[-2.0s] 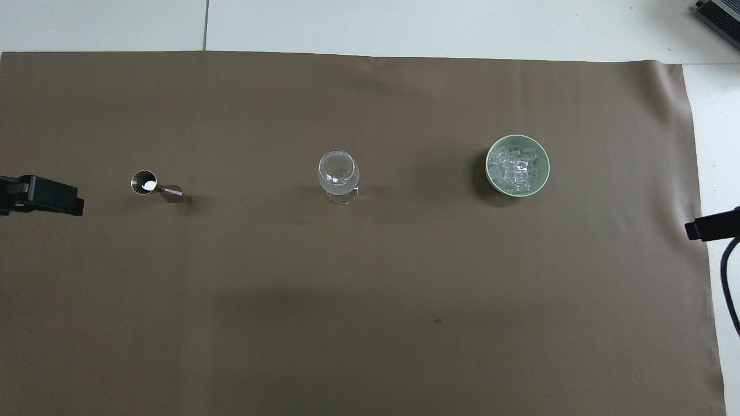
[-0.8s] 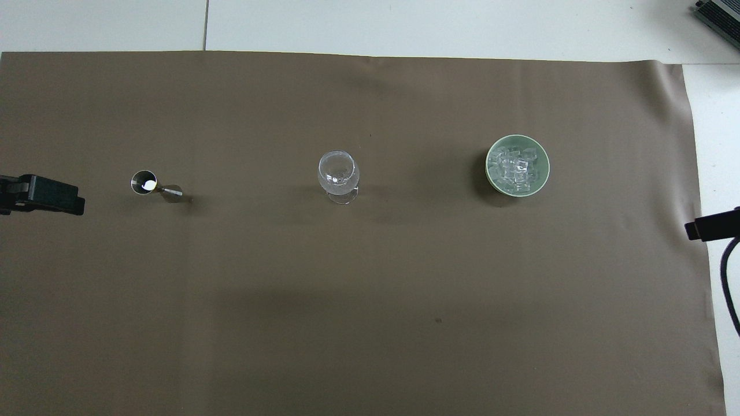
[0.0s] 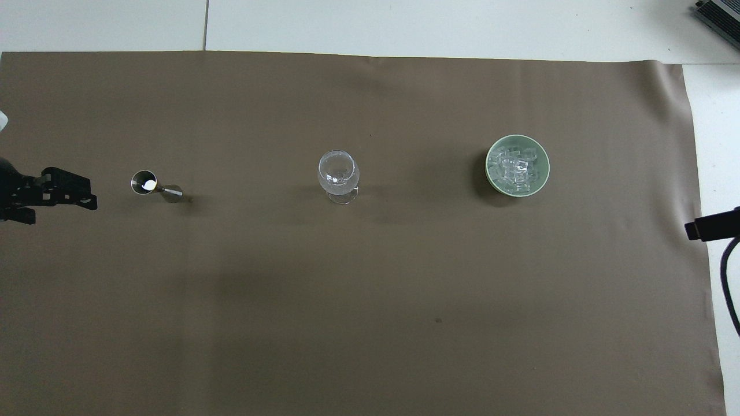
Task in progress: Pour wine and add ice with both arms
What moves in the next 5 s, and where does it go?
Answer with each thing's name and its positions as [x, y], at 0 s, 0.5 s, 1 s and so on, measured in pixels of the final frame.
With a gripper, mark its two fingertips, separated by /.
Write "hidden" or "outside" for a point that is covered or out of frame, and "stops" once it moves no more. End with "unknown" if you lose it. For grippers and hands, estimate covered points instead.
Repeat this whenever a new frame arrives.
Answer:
robot's left gripper: [87, 202]/[29, 215] [92, 201]/[49, 235] [87, 194]/[59, 241] [98, 197]/[78, 245] [89, 195]/[80, 243] [98, 190]/[97, 235] [115, 189]/[115, 232] [133, 183]/[137, 224] [143, 175]/[151, 214] [149, 169]/[159, 207] [154, 167]/[164, 205]

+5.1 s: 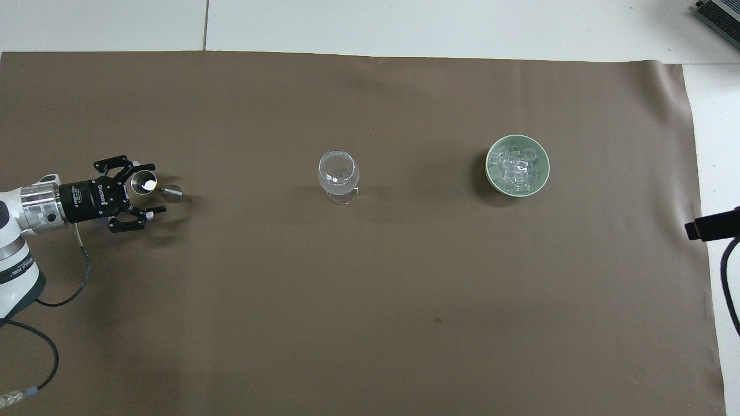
metal jigger: [157, 187] [157, 187] [157, 187] [157, 187] [157, 186] [157, 184] [166, 174] [190, 159] [220, 154] [240, 153] [266, 155]
robot's left gripper: [154, 167]/[164, 205] [159, 171]/[167, 200] [161, 173]/[168, 197] [164, 177]/[168, 192] [165, 180]/[168, 189] [166, 179]/[168, 188] [174, 165]/[176, 175] [202, 154]/[203, 165] [230, 149]/[232, 160] [256, 152]/[258, 163] [283, 152]/[286, 163]

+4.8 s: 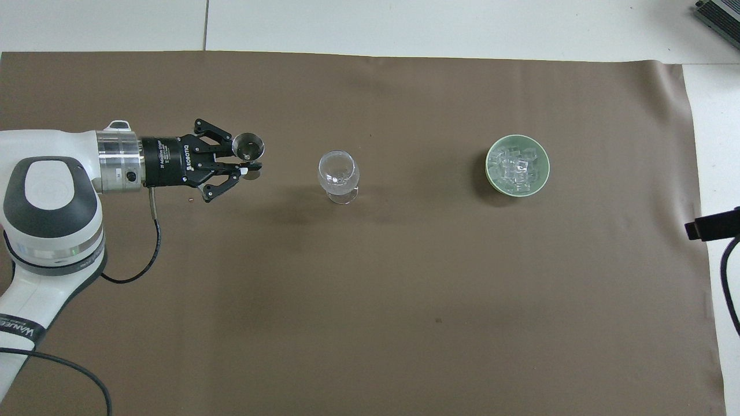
metal jigger: [249, 154] [290, 156] [303, 157] [304, 159] [302, 161] [302, 161] [307, 162] stops
robot's left gripper: [271, 153]/[274, 164] [291, 155]/[293, 166] [301, 156]/[303, 168] [301, 157]/[302, 168] [303, 158]/[304, 169] [303, 156]/[303, 167] stops

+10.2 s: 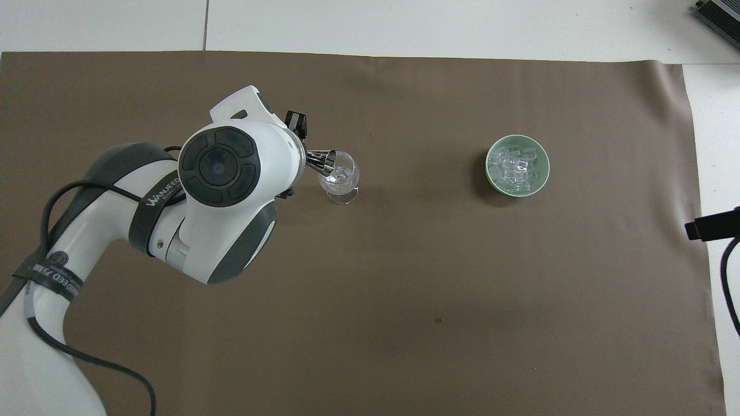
robot's right gripper: outside/[692, 231] outside/[692, 231] outside/[692, 231] outside/[694, 231] outside/[694, 231] outside/[694, 230] [725, 204]/[659, 211] [639, 201]/[586, 204] [575, 187]/[530, 188] [554, 183]/[512, 184] [543, 180]/[504, 176]

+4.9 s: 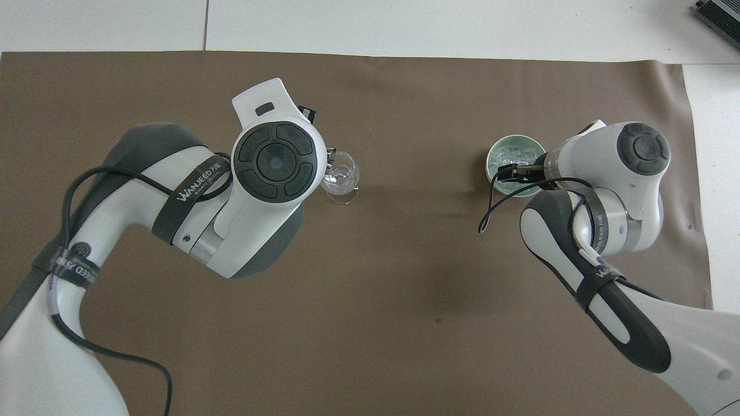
metal jigger: [316, 157] [316, 157] [315, 153] [302, 148] [267, 142] [228, 149] [202, 165] [183, 172] [174, 175] [169, 177] [165, 179]
clear ice cube: [510, 169] [510, 169] [510, 169] [510, 169] [510, 169] [510, 169] [509, 166] [509, 166] [497, 160] [466, 149] [398, 159]
robot's left gripper: [298, 143]/[294, 154] [298, 143]/[294, 154] [298, 140]/[294, 151] [294, 138]/[291, 149] [260, 133]/[257, 144] [227, 146]/[225, 157] [207, 165]/[207, 176] [188, 170]/[188, 181] [185, 176]/[185, 187] [181, 176]/[181, 185] [173, 176]/[174, 186]
robot's right gripper: [543, 180]/[503, 177] [539, 179]/[499, 170] [540, 175]/[500, 167] [538, 174]/[509, 168] [536, 173]/[510, 168] [535, 172]/[510, 167] [532, 172]/[510, 167] [529, 172]/[511, 168] [525, 170]/[515, 168] [513, 153]/[502, 151] [425, 157]/[412, 157]

